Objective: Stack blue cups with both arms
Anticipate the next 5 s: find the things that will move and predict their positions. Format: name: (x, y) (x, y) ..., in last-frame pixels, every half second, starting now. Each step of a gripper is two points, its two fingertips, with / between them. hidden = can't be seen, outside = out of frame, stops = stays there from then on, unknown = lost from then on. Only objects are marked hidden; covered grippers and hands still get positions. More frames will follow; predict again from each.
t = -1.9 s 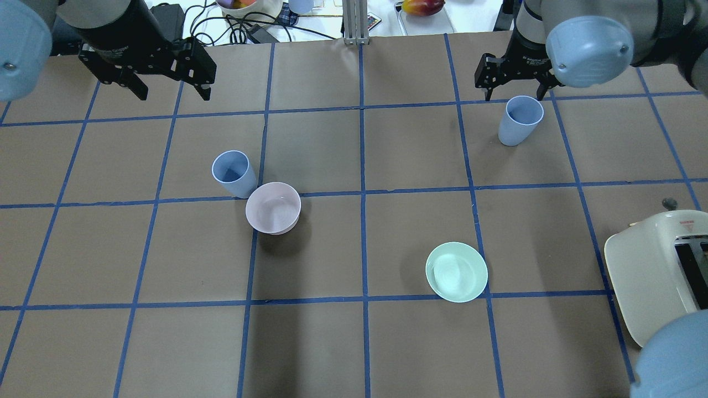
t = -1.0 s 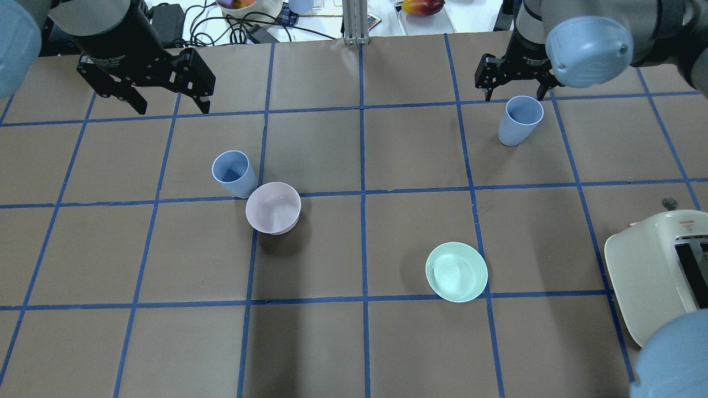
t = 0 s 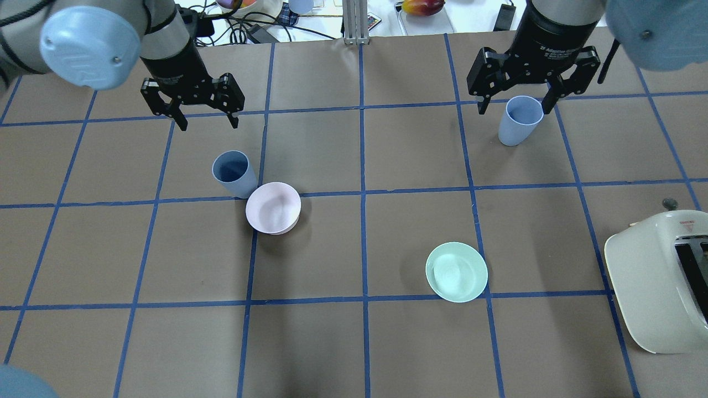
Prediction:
blue cup: (234, 174) (234, 174) (234, 173) (230, 163) (242, 146) (301, 185) (341, 244) (357, 273) (361, 273) (359, 255) (357, 242)
robot's left gripper: (185, 126)/(232, 123) (227, 152)/(268, 151) (242, 163)/(266, 163) (248, 161)/(250, 161) (254, 135)/(256, 135) (321, 166)/(323, 166) (360, 242)/(362, 242) (377, 259)/(379, 259) (378, 263)/(380, 262) (376, 244)/(378, 243) (374, 233)/(376, 233)
robot's right gripper: (482, 109)/(540, 109) (484, 122)/(544, 123) (483, 125)/(543, 125) (487, 130)/(545, 129) (504, 93)/(552, 93) (535, 83)/(577, 80) (527, 99)/(566, 98) (526, 114)/(564, 113) (523, 120)/(558, 118) (533, 123)/(540, 122) (535, 116)/(537, 116)

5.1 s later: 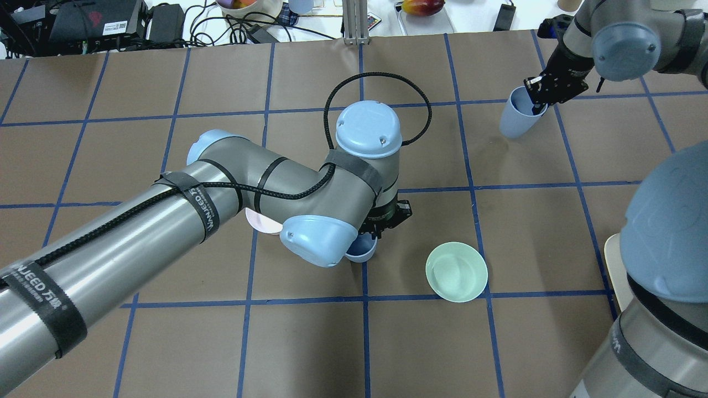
blue cup: (522, 112) (522, 106) (520, 102) (499, 104) (445, 140) (384, 188) (360, 212) (357, 223) (356, 224) (357, 237) (356, 234)
robot's left gripper: (375, 233)/(377, 233) (369, 232)/(387, 228) (343, 198)/(390, 185) (247, 147)/(305, 137) (175, 131)/(235, 123) (159, 131)/(221, 123) stops
robot's right gripper: (536, 113)/(537, 113) (536, 108)/(538, 108) (534, 104)/(537, 104) (522, 102)/(524, 102) (446, 150)/(448, 150) (395, 194)/(397, 194) (380, 213)/(382, 212) (377, 223)/(380, 223) (374, 217)/(377, 217) (359, 212)/(391, 212) (372, 178)/(421, 179)

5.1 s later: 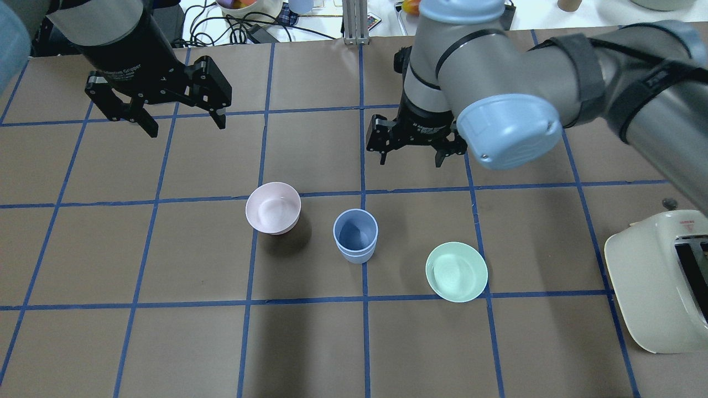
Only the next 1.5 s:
robot's right gripper: (383, 163)/(433, 166) (431, 132)/(484, 130) (464, 128)/(520, 123) (472, 134)/(530, 129)

